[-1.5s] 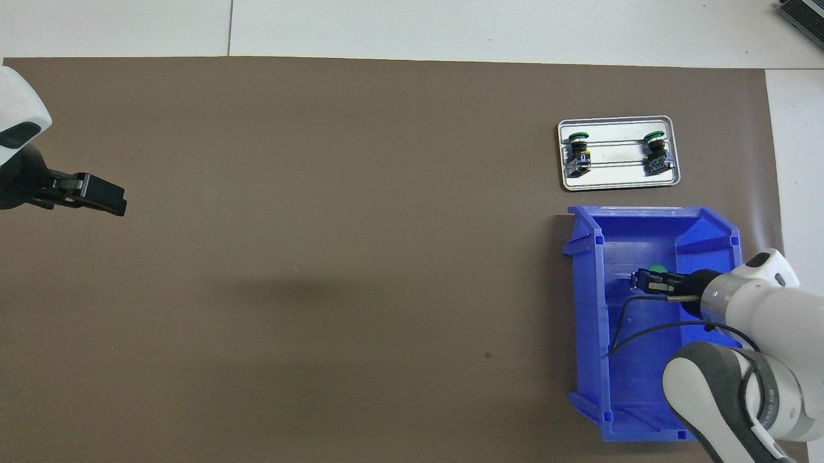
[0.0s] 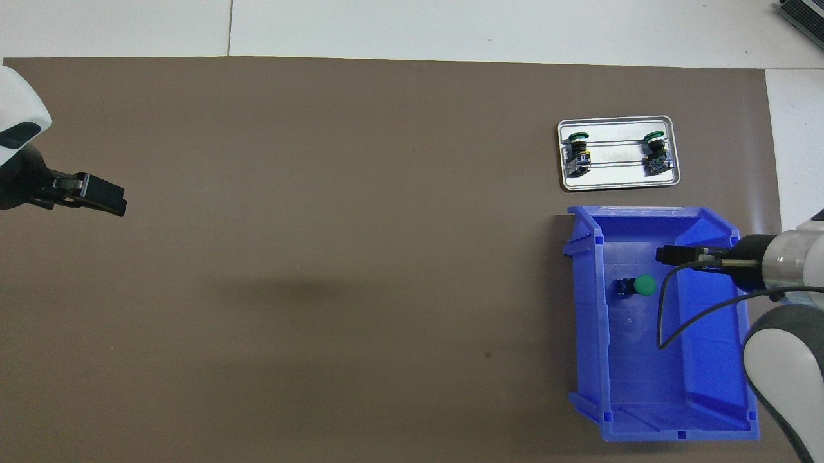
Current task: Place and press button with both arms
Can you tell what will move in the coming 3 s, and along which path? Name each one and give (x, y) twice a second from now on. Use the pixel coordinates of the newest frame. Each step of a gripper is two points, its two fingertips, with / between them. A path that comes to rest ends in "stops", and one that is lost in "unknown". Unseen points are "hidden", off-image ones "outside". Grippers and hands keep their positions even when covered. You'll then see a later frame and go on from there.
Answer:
robot's right gripper: (710, 260)/(659, 254) (771, 236)/(710, 230) (822, 230)/(750, 225) outside/(752, 225) (795, 227)/(721, 223) outside/(765, 220) (823, 221)/(750, 216)

